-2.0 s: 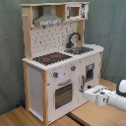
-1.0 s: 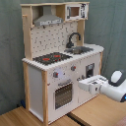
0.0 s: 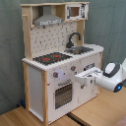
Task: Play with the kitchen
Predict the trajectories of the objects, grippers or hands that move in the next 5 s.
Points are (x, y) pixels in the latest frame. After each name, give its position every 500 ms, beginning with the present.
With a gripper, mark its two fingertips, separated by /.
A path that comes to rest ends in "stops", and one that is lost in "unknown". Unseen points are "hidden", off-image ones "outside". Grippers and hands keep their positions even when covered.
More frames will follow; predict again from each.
gripper: (75, 73)/(83, 69) (73, 70)/(80, 66) (73, 69)/(80, 67) (74, 70)/(81, 69) (75, 71)/(82, 72) (77, 72)/(82, 74) (78, 73)/(83, 76) (79, 74)/(83, 78) (79, 74)/(83, 80) (80, 75)/(82, 82) (80, 75)/(82, 83)

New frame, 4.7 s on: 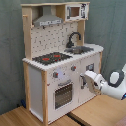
gripper: (80, 75)/(82, 82) (81, 76)/(81, 84) (82, 76)/(82, 85) (83, 78)/(82, 87) (83, 79)/(81, 87) (82, 76)/(80, 85) (78, 76)/(77, 84) (74, 77)/(74, 86) (70, 77)/(70, 86) (67, 77)/(67, 86) (67, 81)/(67, 81)

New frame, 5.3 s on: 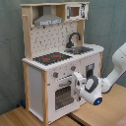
white toy oven door with window and gray handle: (65, 97) (66, 99) (68, 101) (69, 103) (70, 105) stops
gripper: (69, 81)/(69, 81) (72, 83)/(72, 83) (73, 86)/(73, 86) (74, 88)/(74, 88) (74, 91)/(74, 91) (75, 88)/(74, 95) (77, 89)/(76, 100) (76, 92)/(75, 104) (75, 91)/(75, 103) (74, 87)/(74, 100) (74, 83)/(75, 95)

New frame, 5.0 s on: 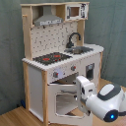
gripper: (74, 83)/(75, 95) (75, 79)/(77, 91) (77, 76)/(80, 88) (78, 71)/(83, 83) (80, 66)/(87, 77) (83, 62)/(91, 73) (85, 61)/(96, 70) (87, 63)/(99, 71) (88, 65)/(100, 71) (89, 65)/(102, 70) (89, 66)/(102, 71)

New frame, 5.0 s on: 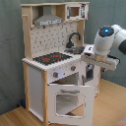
gripper: (89, 66)/(102, 71) (90, 67)/(103, 70) (91, 67)/(103, 70) (90, 68)/(103, 70) (89, 70)/(101, 71) (87, 71)/(99, 71) (85, 72)/(96, 71) (83, 73)/(94, 73) (81, 76)/(91, 76) (79, 79)/(89, 79) (77, 82)/(88, 83)

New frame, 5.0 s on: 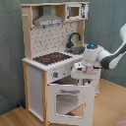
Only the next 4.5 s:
white toy oven door with window and gray handle: (71, 105) (71, 105) (71, 105) (71, 105) (71, 105) (71, 106) (71, 107) (70, 110) (69, 111) (69, 112)
gripper: (77, 82)/(88, 83) (80, 83)/(84, 84) (82, 85)/(82, 85) (81, 86)/(81, 86) (81, 88)/(81, 88) (82, 91)/(82, 91) (82, 95)/(82, 95) (81, 98)/(81, 98) (78, 99)/(78, 99) (72, 95)/(79, 99)

